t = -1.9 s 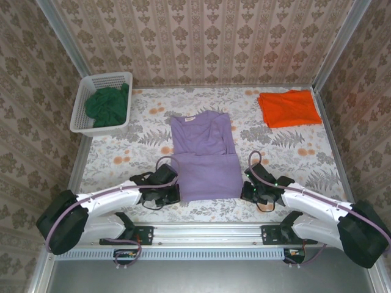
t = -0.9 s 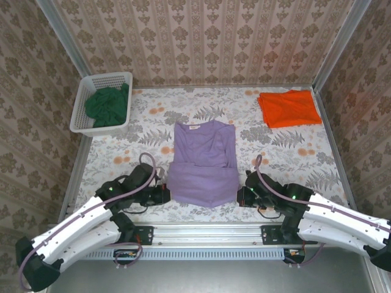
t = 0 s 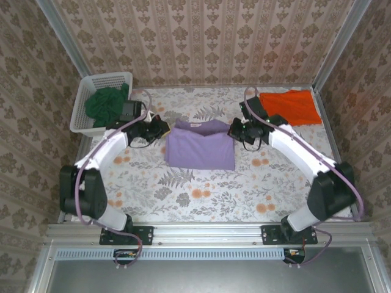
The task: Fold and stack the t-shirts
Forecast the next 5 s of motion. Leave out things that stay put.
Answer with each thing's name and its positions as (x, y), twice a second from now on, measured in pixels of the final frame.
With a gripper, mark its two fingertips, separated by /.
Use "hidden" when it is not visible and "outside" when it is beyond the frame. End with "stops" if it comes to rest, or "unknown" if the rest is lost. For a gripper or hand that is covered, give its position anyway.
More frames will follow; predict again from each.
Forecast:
purple t-shirt: (200, 146) (199, 132) (205, 132) (214, 132) (220, 132) (220, 137) (218, 150) (216, 159) stops
robot's left gripper: (170, 130)/(170, 130) (175, 107)/(175, 107) (187, 94)/(189, 91) (185, 118)/(192, 114) (192, 131)/(199, 129) (196, 137)/(203, 135) (195, 168)/(203, 167) (173, 140)/(184, 137) (180, 146)/(187, 144) (187, 144)/(187, 144) (192, 135)/(192, 135)
robot's right gripper: (231, 134)/(232, 135) (232, 125)/(232, 125) (238, 129)/(239, 130) (245, 121)/(245, 121) (255, 130)/(261, 139) (241, 134)/(252, 144) (234, 155)/(246, 160) (240, 136)/(253, 141) (239, 133)/(250, 137) (240, 137)/(244, 139) (245, 132)/(245, 132)

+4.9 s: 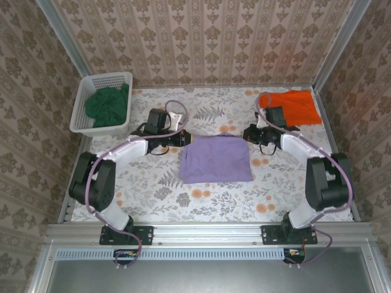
purple t-shirt: (216, 159) (216, 152) (216, 149) (215, 150) (213, 151) (212, 151) (210, 151) (217, 145) (238, 129) (258, 115) (274, 107)
robot's left gripper: (192, 139)/(192, 139) (183, 126)/(188, 124) (184, 126)/(195, 125) (194, 160)/(203, 160) (183, 161)/(194, 160) (170, 141)/(186, 139) (151, 161)/(171, 159) (146, 160)/(166, 158) stops
robot's right gripper: (243, 136)/(244, 136) (245, 123)/(250, 126) (244, 132)/(252, 137) (238, 161)/(244, 165) (241, 157)/(247, 160) (231, 146)/(246, 150) (232, 149)/(241, 150) (231, 139)/(231, 139) (252, 114)/(253, 114) (274, 97)/(275, 97) (284, 86)/(284, 86)

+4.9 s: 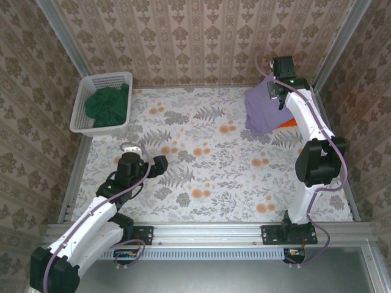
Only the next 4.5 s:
purple t-shirt: (273, 107) (280, 107) (285, 108) (289, 109) stops
robot's left gripper: (144, 163)/(163, 158) (144, 163)/(163, 159) (145, 165)/(164, 160) (144, 163)/(163, 158) (139, 138)/(161, 134) (116, 116)/(139, 112) (118, 138)/(139, 137) (115, 140)/(136, 139) (119, 136)/(140, 137) (118, 137)/(139, 137)
robot's right gripper: (283, 88)/(283, 88) (294, 79)/(295, 78) (303, 90)/(306, 90) (297, 93)/(318, 97) (268, 106)/(290, 113) (264, 122)/(286, 125) (260, 132)/(281, 132) (260, 134)/(281, 134) (263, 132)/(285, 133) (264, 133)/(285, 134)

